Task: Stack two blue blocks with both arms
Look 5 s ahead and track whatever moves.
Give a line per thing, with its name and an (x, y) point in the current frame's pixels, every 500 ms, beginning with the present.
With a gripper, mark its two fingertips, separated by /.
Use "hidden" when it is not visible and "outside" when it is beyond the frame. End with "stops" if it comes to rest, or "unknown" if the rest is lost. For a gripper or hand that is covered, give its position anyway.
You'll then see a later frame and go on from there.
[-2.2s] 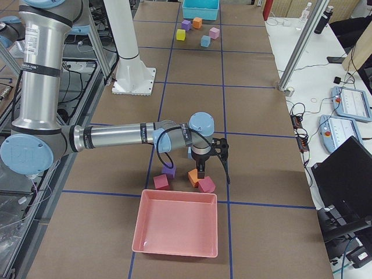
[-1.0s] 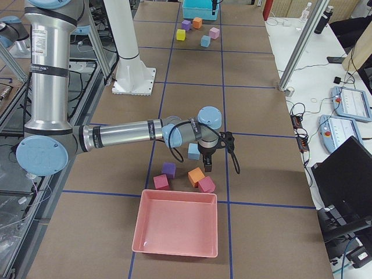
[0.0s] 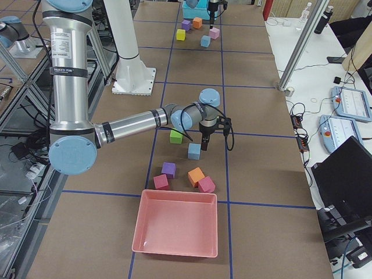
light blue block: (194, 152) (194, 152) (194, 152) (194, 152) (194, 152) (194, 152) (194, 152) (194, 152) (199, 140) (205, 124) (212, 109)
robot's left gripper: (211, 23)/(211, 28) (210, 29)/(208, 33) (211, 29)/(208, 34) (211, 29)/(208, 34) (211, 29)/(208, 34) (210, 29)/(207, 34) (210, 30)/(207, 35) (209, 32)/(206, 37) (209, 32)/(206, 38) (209, 33)/(206, 39) (208, 35)/(204, 41)
robot's right gripper: (207, 135)/(204, 150) (206, 136)/(203, 150) (202, 139)/(199, 151) (196, 140)/(195, 154) (195, 141)/(194, 154) (194, 143)/(194, 156) (194, 144)/(194, 157) (193, 146)/(193, 157) (195, 144)/(195, 153) (202, 131)/(203, 139) (210, 105)/(211, 112)

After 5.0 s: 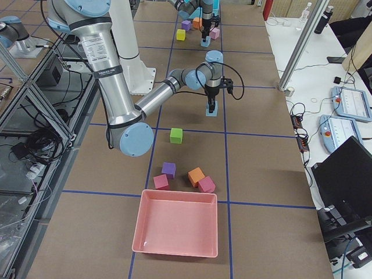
light blue block: (212, 109) (212, 97) (212, 87) (215, 84) stops
robot's left gripper: (208, 35)/(204, 41) (207, 38)/(205, 43) (208, 40)/(205, 44) (209, 41)/(208, 45) (213, 42)/(212, 47) (215, 44)/(214, 48) (215, 45)/(215, 49) (218, 49)/(218, 54) (220, 58)/(220, 63) (218, 66)/(218, 71) (215, 71)/(215, 76)
robot's right gripper: (210, 105)/(211, 112) (208, 92)/(209, 98) (210, 84)/(211, 90) (212, 80)/(213, 86) (214, 77)/(216, 83) (213, 78)/(213, 84) (213, 76)/(214, 84) (220, 70)/(221, 80) (228, 77)/(230, 87) (231, 84)/(234, 94) (231, 85)/(234, 95)

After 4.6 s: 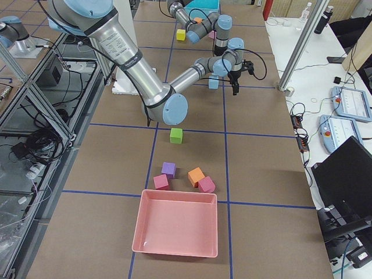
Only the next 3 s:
robot's left gripper: (217, 67)/(217, 72) (215, 71)/(215, 76) (216, 71)/(216, 77) (219, 65)/(219, 73) (229, 45)/(227, 51) (235, 12)/(232, 18) outside
robot's right gripper: (231, 84)/(235, 94) (231, 85)/(234, 96) (232, 86)/(235, 96) (236, 88)/(239, 100) (236, 105)/(239, 118) (236, 123)/(237, 140) (220, 151)/(221, 170)

